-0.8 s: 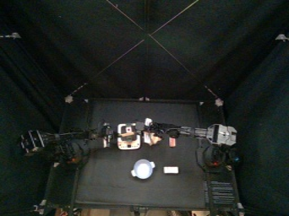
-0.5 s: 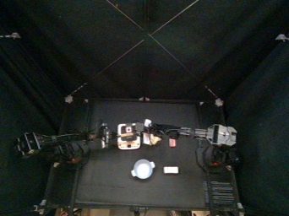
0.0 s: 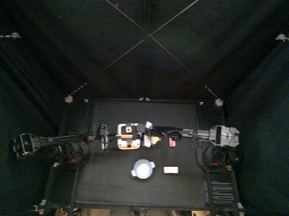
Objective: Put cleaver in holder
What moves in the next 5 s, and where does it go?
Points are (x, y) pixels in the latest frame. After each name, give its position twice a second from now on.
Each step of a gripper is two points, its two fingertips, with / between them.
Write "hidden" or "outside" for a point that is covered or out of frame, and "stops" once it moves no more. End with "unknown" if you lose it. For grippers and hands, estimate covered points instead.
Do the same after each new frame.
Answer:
toy cleaver: (128, 136) (132, 148) (139, 149) (148, 145) (155, 145) (158, 146) (158, 145) (158, 144) (158, 143) (155, 141) (153, 140)
robot's left gripper: (121, 136)/(121, 142) (115, 132)/(115, 140) (114, 132)/(115, 140) (114, 129)/(115, 136) (119, 129)/(120, 133) stops
robot's right gripper: (135, 140)/(135, 137) (140, 151)/(140, 148) (145, 152)/(147, 150) (153, 150)/(155, 148) (160, 150)/(162, 148) (164, 149)/(166, 147) (163, 148)/(165, 146) (162, 148)/(165, 145) (162, 146)/(164, 144) (161, 147)/(163, 144) (159, 145)/(161, 143)

